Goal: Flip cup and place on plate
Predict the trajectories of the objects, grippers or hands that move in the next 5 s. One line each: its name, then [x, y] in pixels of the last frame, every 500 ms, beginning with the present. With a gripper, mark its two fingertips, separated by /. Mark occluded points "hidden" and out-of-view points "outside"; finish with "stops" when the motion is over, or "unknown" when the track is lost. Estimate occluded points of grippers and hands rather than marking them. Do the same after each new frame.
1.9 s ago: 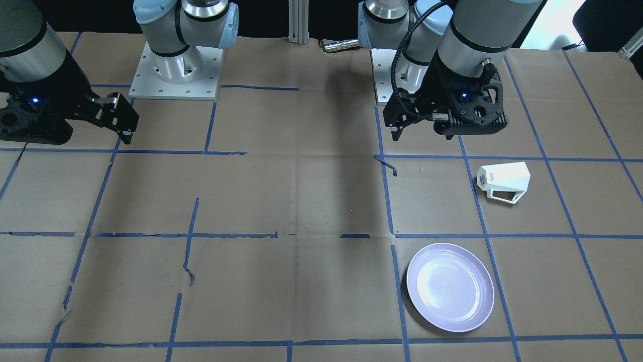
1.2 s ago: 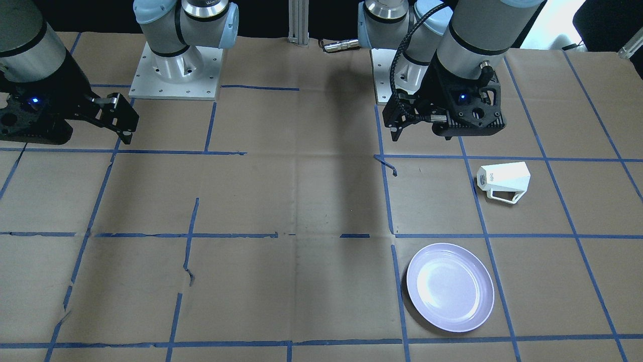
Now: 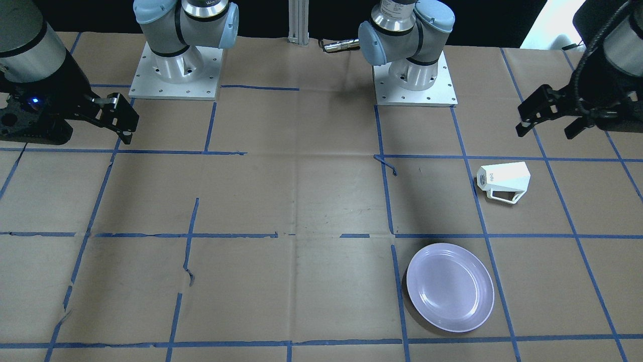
white faceted cup: [504, 179] [504, 179] [504, 179] [504, 179] [504, 179] [504, 179] [504, 179] [505, 179] [505, 180] [518, 174] [538, 162]
robot's left gripper: [563, 136]/[518, 134] [609, 127]/[572, 119] [620, 128]/[588, 117] [589, 156]/[573, 139] [556, 169]/[552, 149] [532, 178]/[535, 157] [521, 180]/[529, 160] [518, 178]/[525, 160] [517, 172]/[520, 166] [528, 166]/[529, 165] [558, 141]/[558, 140]

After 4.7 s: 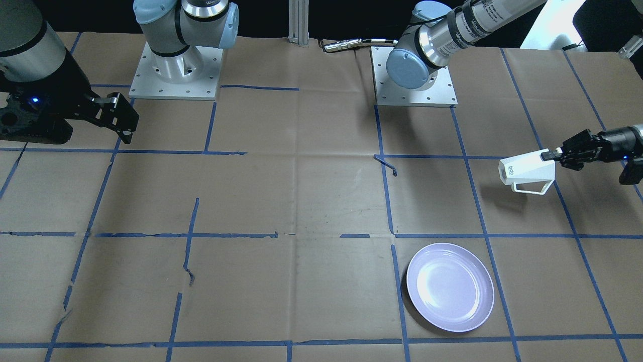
white faceted cup: [527, 170] [546, 156] [551, 155] [517, 190] [487, 224] [477, 251] [466, 275] [455, 267] stops
robot's left gripper: [542, 157]/[542, 156] [564, 131]/[564, 131] [561, 138]/[560, 137] [522, 173]/[520, 173] [470, 208]/[467, 207] [457, 245]/[455, 245] [453, 263]/[452, 262] [452, 264]/[445, 262] [482, 262]/[444, 254] [503, 208]/[454, 201] [470, 152]/[419, 152]

